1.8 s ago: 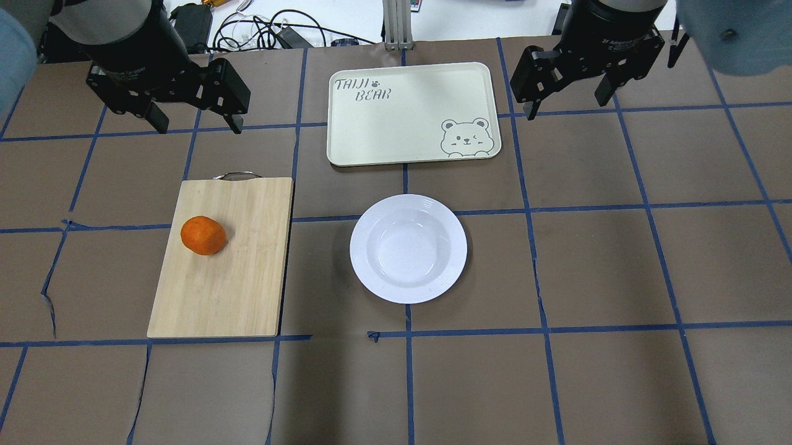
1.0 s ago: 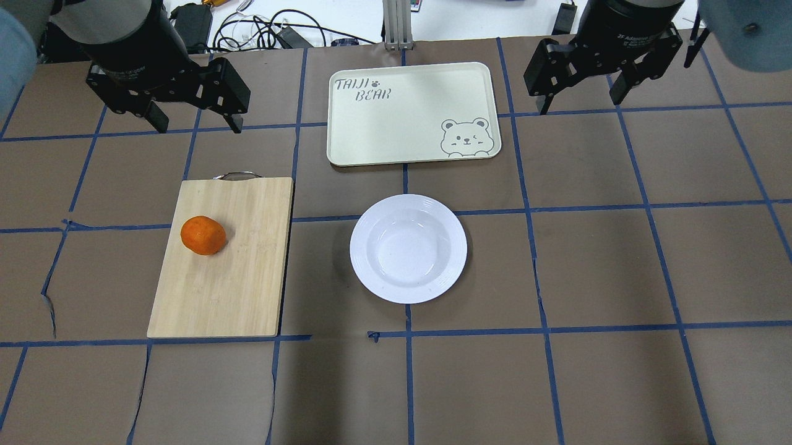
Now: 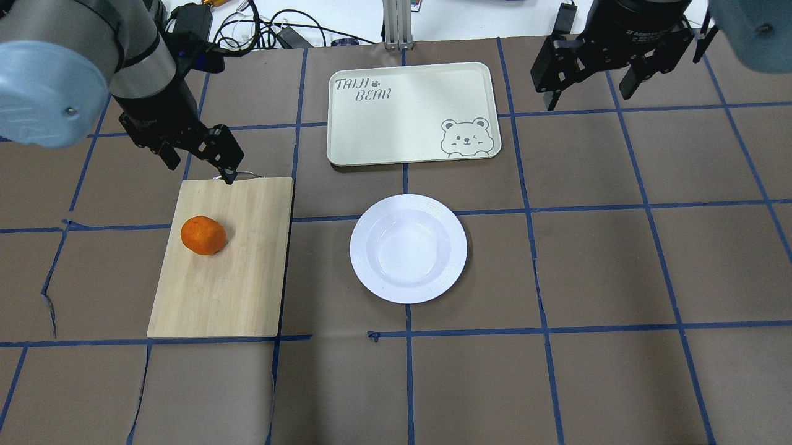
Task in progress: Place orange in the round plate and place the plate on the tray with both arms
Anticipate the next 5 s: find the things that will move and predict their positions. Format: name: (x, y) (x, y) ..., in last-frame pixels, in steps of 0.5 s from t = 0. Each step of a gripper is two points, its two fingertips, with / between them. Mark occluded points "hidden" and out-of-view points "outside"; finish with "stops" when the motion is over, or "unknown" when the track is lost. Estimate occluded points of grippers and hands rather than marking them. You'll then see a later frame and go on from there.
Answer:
orange: (203, 235) (203, 235) (203, 234) (211, 230) (249, 218) (343, 223) (390, 238) (407, 246) stops
robot's left gripper: (178, 165)/(230, 178) (174, 202)/(207, 229) (187, 221)/(213, 249) (193, 220)/(215, 240) (233, 215)/(265, 222) (322, 224)/(359, 220) (384, 243)/(419, 232) (384, 240)/(427, 227) (354, 201)/(404, 186) (305, 185)/(368, 168) (253, 168)/(323, 160)
robot's right gripper: (550, 105)/(619, 95) (549, 102)/(618, 93) (546, 102)/(615, 93) (545, 102)/(614, 93) (546, 103)/(615, 94) (544, 105)/(613, 96) (545, 104)/(614, 95) (545, 104)/(613, 95) (544, 104)/(613, 95) (523, 108)/(585, 105) (478, 159)/(527, 162)

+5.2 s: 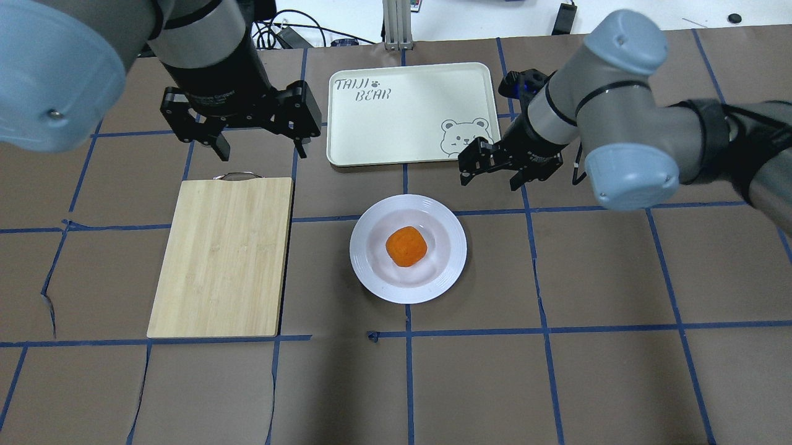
orange: (407, 246) (407, 246) (407, 246) (407, 246) (406, 246) (408, 246) (407, 231) (404, 190) (402, 126) (400, 102) (401, 108)
white round plate: (408, 248) (408, 248) (408, 248) (408, 248) (408, 248) (410, 248) (410, 233) (409, 191) (407, 127) (405, 103) (405, 109)
robot's left gripper: (222, 150)/(292, 146) (176, 133)/(246, 128) (179, 132)/(246, 128) (173, 128)/(240, 128) (168, 128)/(236, 127) (164, 129)/(232, 128) (161, 134)/(228, 132) (161, 136)/(228, 134) stops
robot's right gripper: (461, 186)/(506, 192) (442, 222)/(481, 231) (436, 236)/(473, 246) (430, 247)/(465, 256) (433, 252)/(457, 258) (442, 253)/(449, 255) (442, 241)/(446, 243) (442, 205)/(445, 206) (439, 136)/(442, 137) (434, 108)/(437, 110) (434, 118)/(436, 119)

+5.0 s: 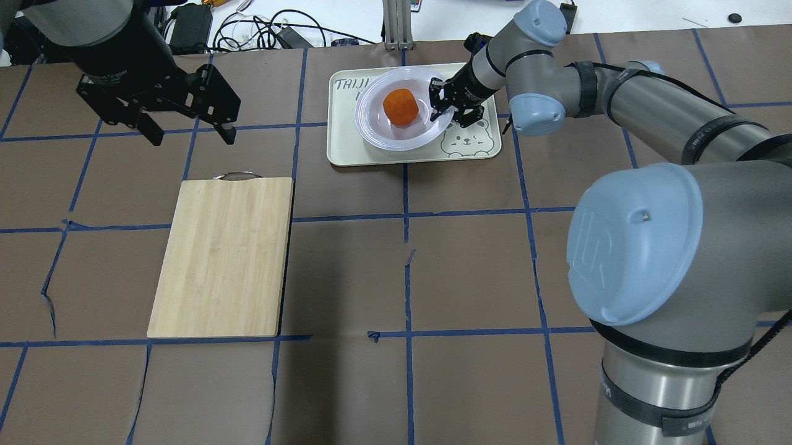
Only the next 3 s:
orange: (401, 108) (398, 111) (389, 114) (400, 120) stops
robot's right gripper: (434, 117)/(436, 118) (433, 120)/(435, 122) (441, 100)/(457, 108) (463, 76)/(504, 86) (506, 81)/(562, 84) (540, 98)/(610, 92) (556, 120)/(624, 106)

